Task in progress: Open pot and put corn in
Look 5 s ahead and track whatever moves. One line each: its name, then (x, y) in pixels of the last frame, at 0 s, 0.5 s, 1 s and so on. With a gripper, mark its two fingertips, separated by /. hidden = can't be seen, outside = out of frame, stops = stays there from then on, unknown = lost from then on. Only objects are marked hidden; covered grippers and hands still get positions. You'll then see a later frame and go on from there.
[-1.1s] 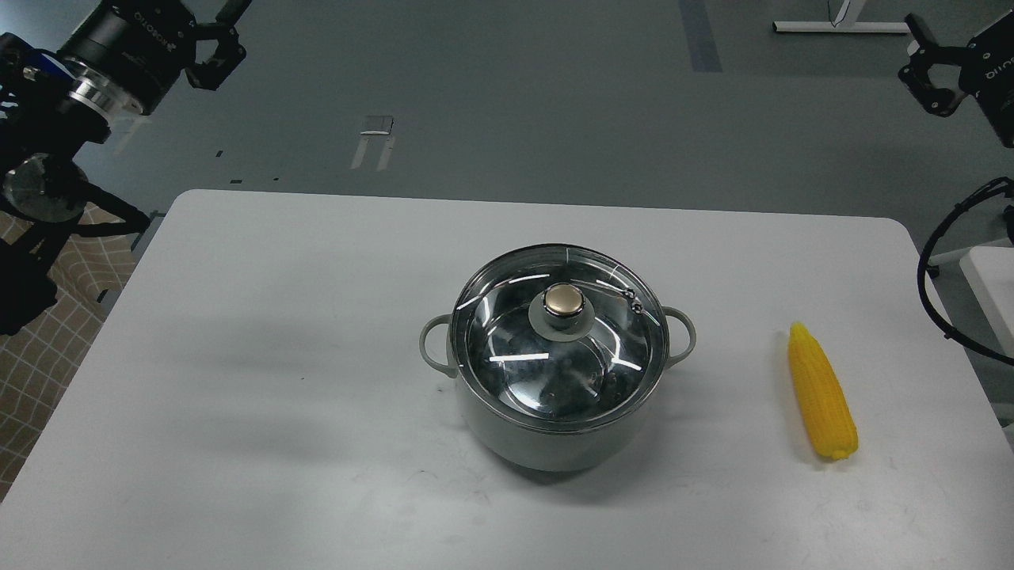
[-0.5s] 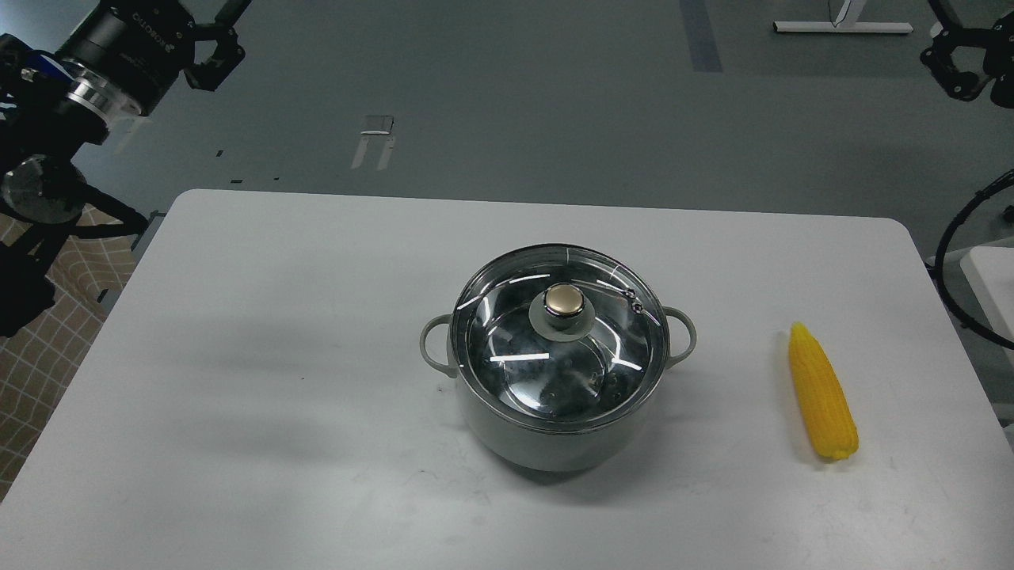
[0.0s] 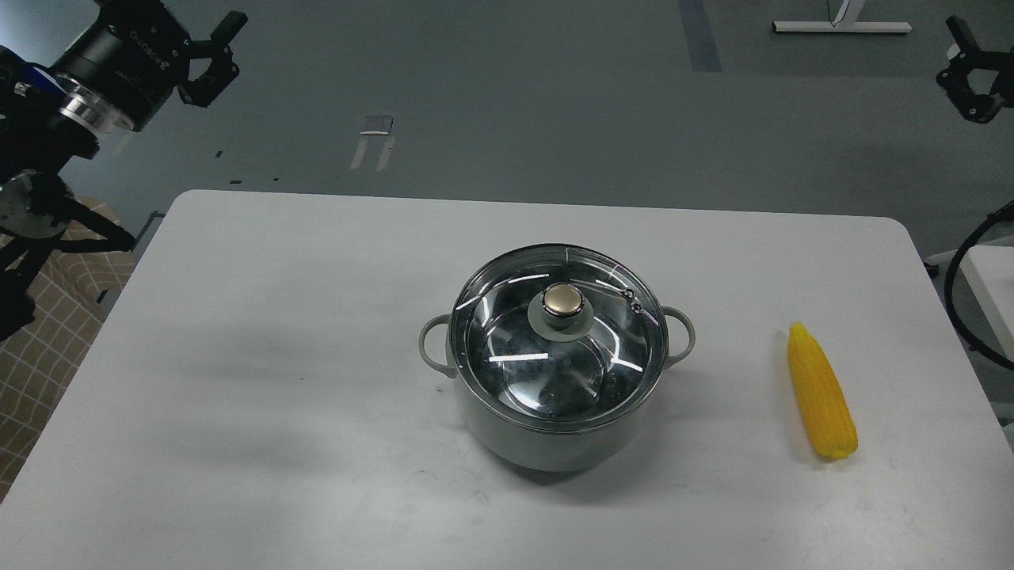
glass pot lid with gold knob: (559, 334) (559, 334) (559, 334) (559, 334) (559, 334) (560, 331) (557, 316) (465, 250) (249, 267) (230, 311) (238, 340)
robot's left gripper: outside/(231, 6) outside/(362, 25) (555, 236)/(519, 180) (591, 310)/(562, 254) (587, 315)/(560, 270) (577, 310)/(560, 284) (587, 301)/(574, 280) (475, 205)/(460, 185) (255, 233)/(237, 223) (228, 311)/(209, 306) (247, 332)/(224, 325)
robot's right gripper: outside/(962, 13) outside outside outside outside outside outside outside outside outside/(1010, 60) outside/(990, 95)

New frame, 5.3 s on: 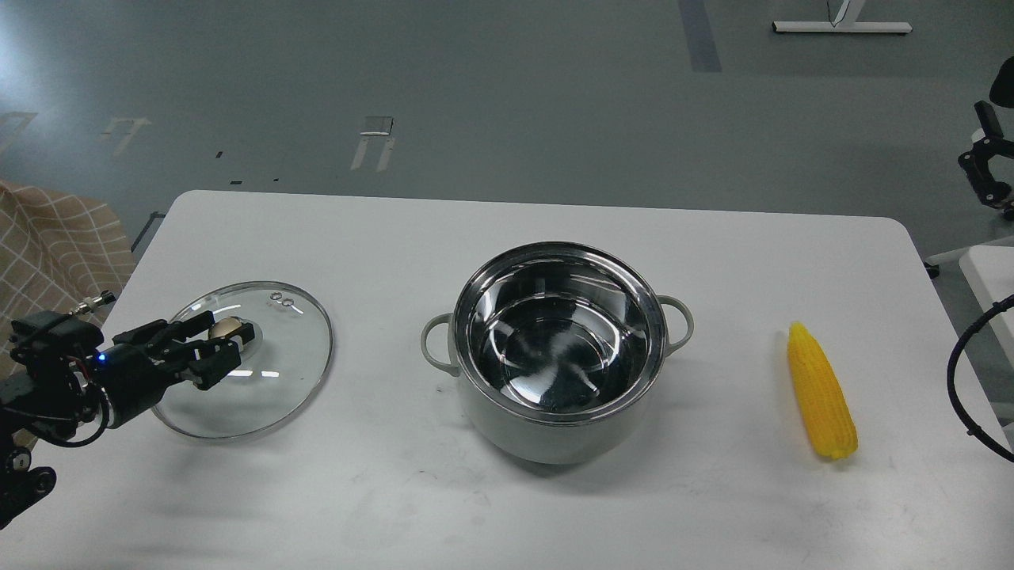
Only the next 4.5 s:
yellow corn cob: (822, 394) (822, 394) (822, 394) (822, 394) (824, 386) (826, 375) (781, 318) (606, 274) (556, 289) (548, 345)
robot's left gripper: (253, 329)/(210, 317) (227, 244)/(185, 246) outside outside outside outside outside outside outside outside
robot's right gripper: outside/(992, 97) outside (994, 108)/(1005, 159) (849, 274)/(909, 285) (793, 371)/(848, 378) (806, 399)/(822, 401) (819, 293)/(822, 294) (610, 245)/(613, 245) (531, 334)/(574, 317) (535, 337)/(584, 318)

